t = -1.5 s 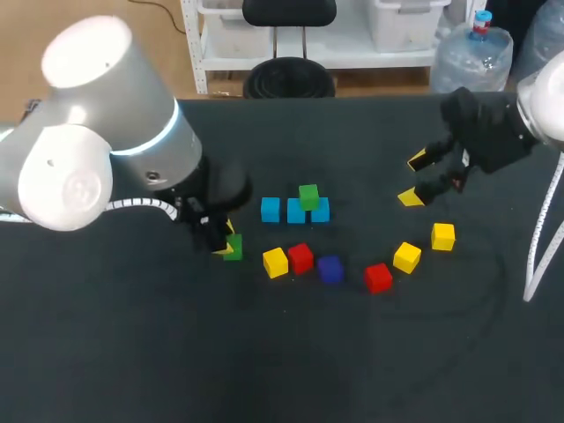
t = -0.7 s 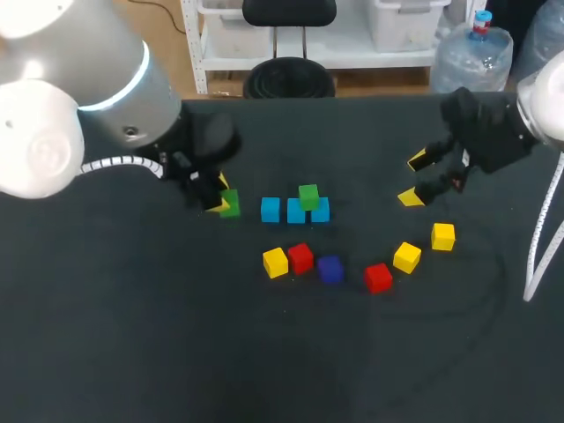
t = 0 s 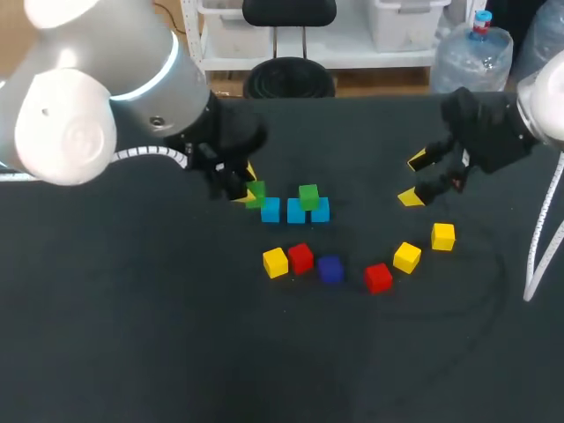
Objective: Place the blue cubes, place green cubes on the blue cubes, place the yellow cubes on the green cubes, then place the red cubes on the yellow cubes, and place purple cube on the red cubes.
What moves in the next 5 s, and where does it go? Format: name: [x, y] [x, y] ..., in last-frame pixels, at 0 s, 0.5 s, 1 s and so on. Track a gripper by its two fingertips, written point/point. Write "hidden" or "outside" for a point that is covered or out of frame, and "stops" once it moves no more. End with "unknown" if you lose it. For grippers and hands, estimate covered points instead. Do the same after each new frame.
green cube: [255, 195] [268, 193] [281, 191] [280, 194] [281, 195] stops
robot's left gripper: [251, 181]/[250, 196] [270, 177]/[269, 191] [277, 178]/[275, 192] [277, 181]/[275, 195] [277, 183]/[275, 196] [279, 183]/[277, 196] [278, 185]/[277, 198] stops

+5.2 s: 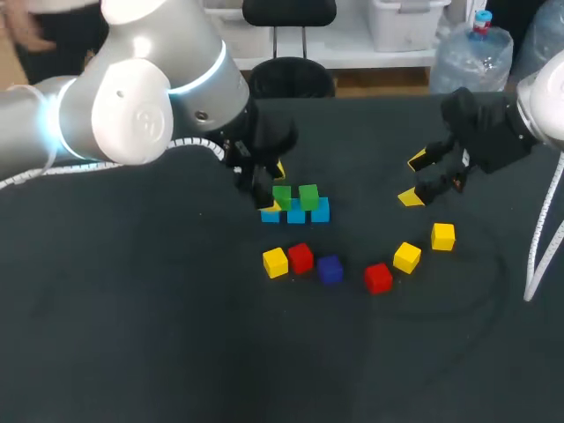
robot's left gripper: [280, 177]/[275, 208] [278, 154]/[275, 195] [254, 142]/[258, 186] [200, 144]/[215, 189] [159, 142]/[183, 191] [147, 144]/[174, 193] stops
robot's right gripper: [404, 199]/[413, 168] [404, 199]/[413, 168] [404, 199]/[413, 168] [404, 199]/[413, 168] [404, 199]/[413, 168] [404, 199]/[413, 168] [407, 209]/[413, 176] [432, 228]/[434, 191] [462, 255]/[459, 214] [462, 260]/[456, 219] [453, 255]/[447, 216]

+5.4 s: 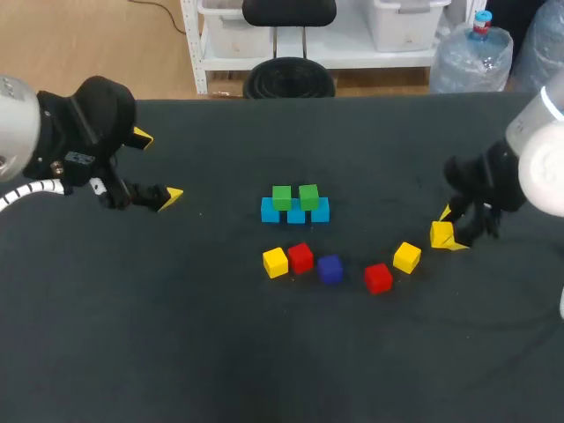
yellow cube: [442, 234] [442, 234] [440, 232] [437, 224] [427, 202] [396, 187] [355, 175] [318, 175] [304, 179] [300, 181] [297, 184]
robot's right gripper: [448, 246]/[445, 225] [448, 248]/[443, 217] [447, 242]/[443, 218] [444, 235]/[442, 221] [435, 209]/[434, 195] [401, 192]/[402, 179] [359, 183]/[359, 169] [322, 182]/[322, 168] [305, 189]/[305, 175] stops

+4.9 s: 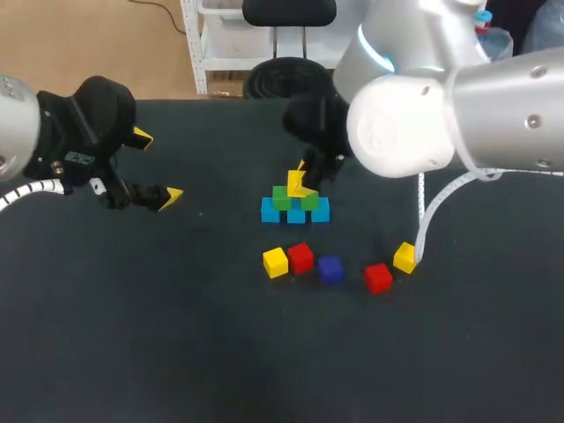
robot's right gripper: [302, 191]/[303, 177] [300, 192]/[300, 178] [301, 190]/[302, 176] [301, 190]/[302, 177] [300, 192]/[301, 178] [301, 191]/[302, 178] [300, 197]/[302, 170] [299, 192]/[303, 153] [350, 179]/[358, 141] [387, 224]/[398, 184] [407, 252]/[420, 211]

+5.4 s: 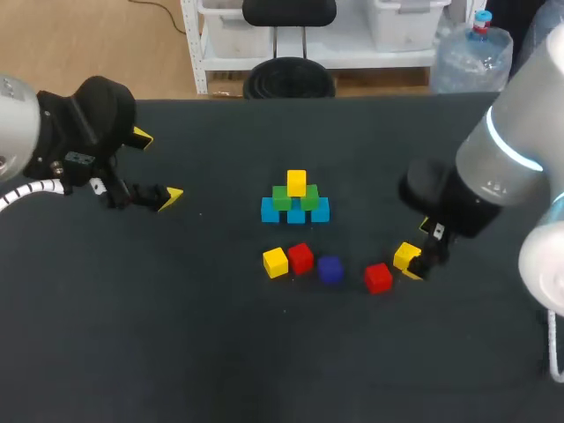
yellow cube: [407, 258] [407, 258] [407, 258] [406, 251] [403, 230] [391, 204] [360, 184] [341, 179] [330, 180] [324, 182] [320, 182]
robot's right gripper: [412, 274]/[427, 232] [408, 276]/[424, 238] [411, 271]/[422, 246] [410, 265]/[416, 250] [409, 242]/[411, 226] [401, 210]/[400, 194] [367, 190]/[365, 175] [350, 186]/[347, 171] [337, 188]/[335, 173] [332, 190]/[330, 175] [328, 189]/[325, 174]

